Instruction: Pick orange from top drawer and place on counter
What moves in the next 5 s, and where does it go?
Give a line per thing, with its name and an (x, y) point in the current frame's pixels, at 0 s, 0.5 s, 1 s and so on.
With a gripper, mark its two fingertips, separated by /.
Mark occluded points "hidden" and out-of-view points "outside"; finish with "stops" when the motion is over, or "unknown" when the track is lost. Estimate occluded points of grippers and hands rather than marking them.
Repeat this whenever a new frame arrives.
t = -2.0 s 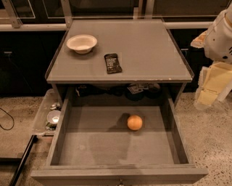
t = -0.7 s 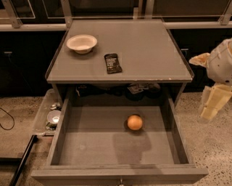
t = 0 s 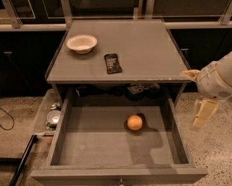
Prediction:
robot gripper: (181, 74)/(193, 129) (174, 80)/(187, 129) (173, 81)/(187, 130) (166, 92)/(175, 138) (158, 100)/(162, 142) (156, 100)/(159, 142) (152, 100)/(153, 139) (146, 101)/(147, 138) (140, 103)/(142, 139) (135, 105)/(138, 137) (133, 110)/(135, 132)

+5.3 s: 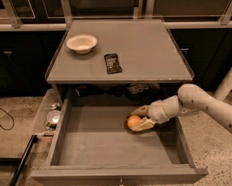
orange: (135, 123) (135, 122) (135, 121) (137, 119) (146, 113) (157, 104) (171, 88) (169, 81) (161, 67) (152, 55) (148, 52)
robot gripper: (132, 113)/(132, 129) (131, 113)/(132, 128) (132, 112)/(132, 126) (134, 110)/(134, 125) (142, 103)/(143, 119) (154, 93)/(154, 110) (167, 76)/(167, 95) (165, 69)/(164, 88) (157, 56)/(157, 74) (149, 44)/(148, 61) (146, 42)/(144, 56)

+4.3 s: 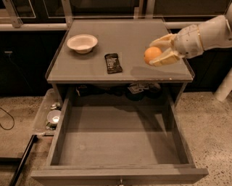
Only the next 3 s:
orange: (153, 56) (150, 53) (148, 53) (148, 56) (147, 57) stops
robot gripper: (150, 45)/(150, 63) (147, 43)/(146, 58) (147, 44)/(144, 58) (147, 47)/(143, 59) (147, 48)/(143, 61) (147, 47)/(143, 64) (151, 44)/(144, 70)

